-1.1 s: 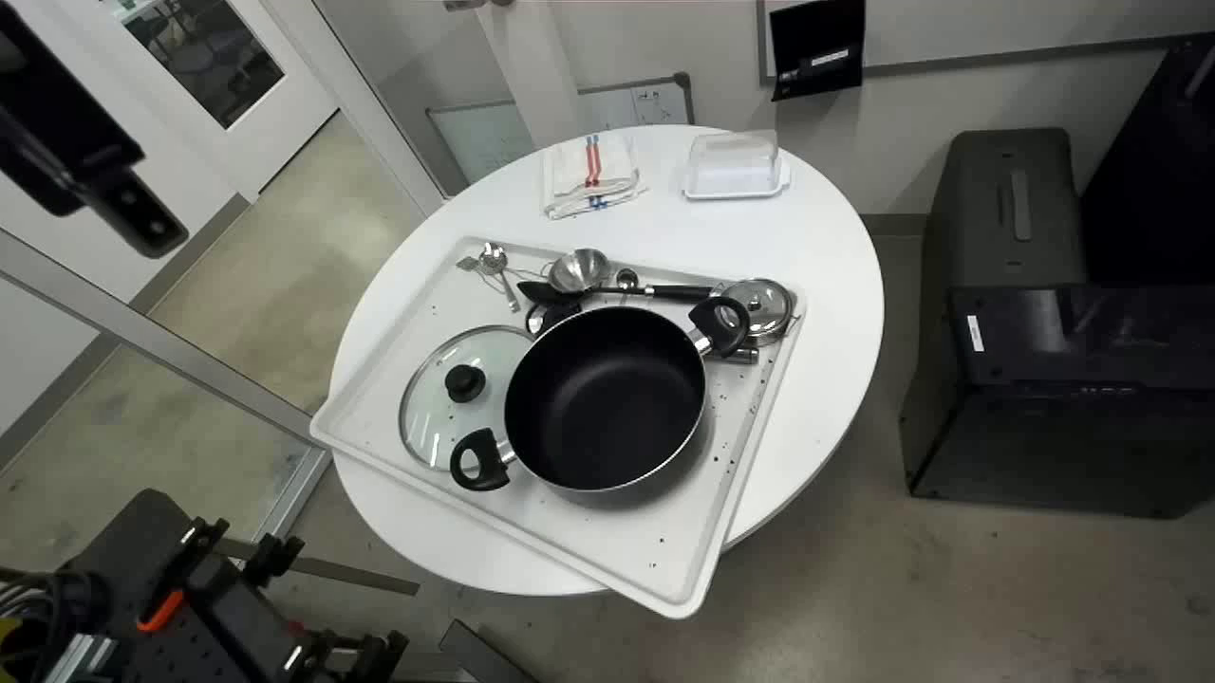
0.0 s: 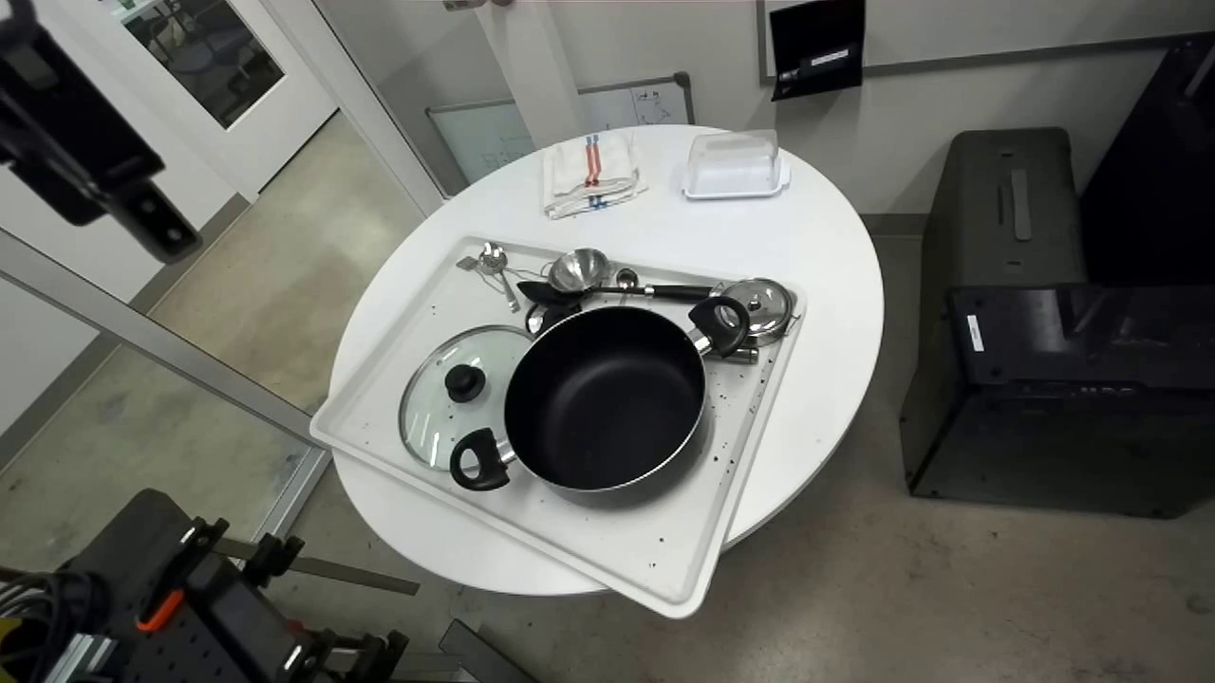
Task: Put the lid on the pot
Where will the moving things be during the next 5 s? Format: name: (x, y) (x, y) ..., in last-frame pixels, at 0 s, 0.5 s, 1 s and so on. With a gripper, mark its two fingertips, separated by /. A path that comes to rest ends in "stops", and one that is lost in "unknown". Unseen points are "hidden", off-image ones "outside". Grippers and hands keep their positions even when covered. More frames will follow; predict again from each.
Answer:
glass lid with black knob: (475, 398) (475, 398) (475, 398) (475, 398) (475, 398) (475, 398) (475, 398) (473, 398) (462, 396) (438, 383) (423, 356)
gripper: (187, 255)/(106, 222) (292, 296)/(221, 278) (370, 329)/(307, 322) (413, 366)/(357, 364) (442, 378)/(392, 378) (475, 383)/(428, 384) (487, 382)/(448, 381) (480, 377)/(457, 376) (470, 379)/(446, 377) (447, 365)/(422, 363) (424, 332)/(398, 332)

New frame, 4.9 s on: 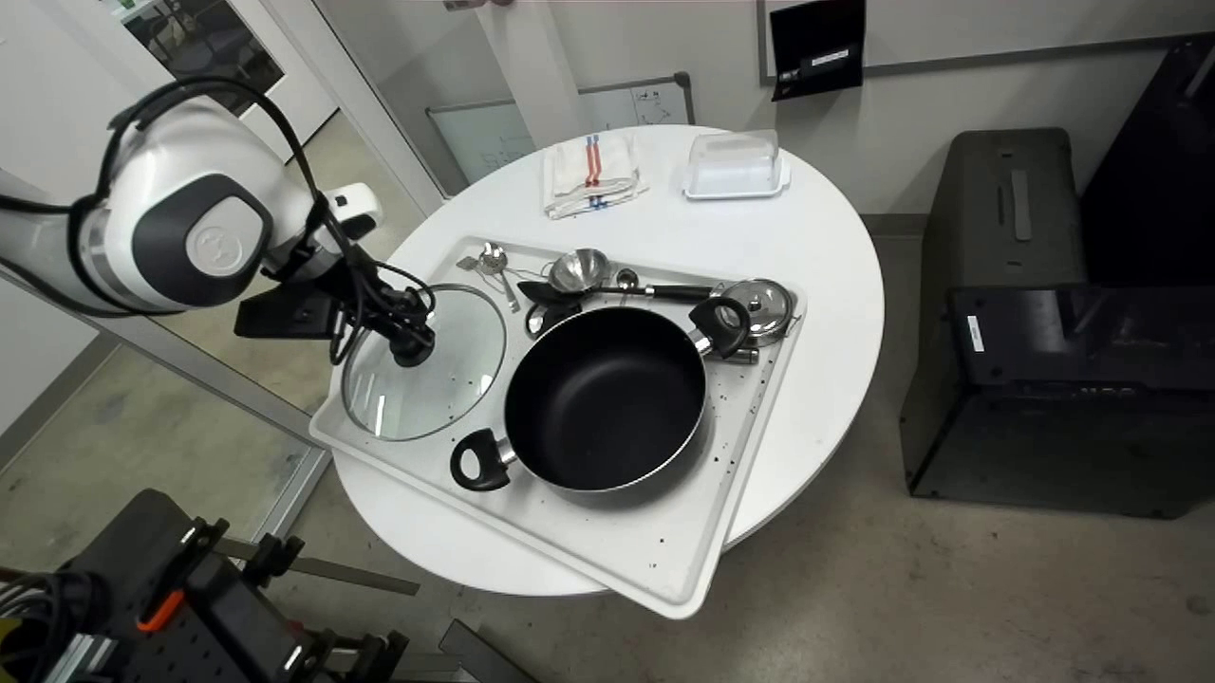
glass lid with black knob: (423, 362) (422, 338) (461, 328) (516, 332) (559, 356) (582, 365) (595, 374) (599, 382) (602, 389) stops
gripper: (431, 341)/(405, 341) (423, 315)/(396, 314) (468, 309)/(441, 304) (523, 310)/(498, 299) (568, 341)/(544, 327) (592, 346)/(568, 330) (603, 361)/(579, 343) (605, 372)/(581, 354) stops

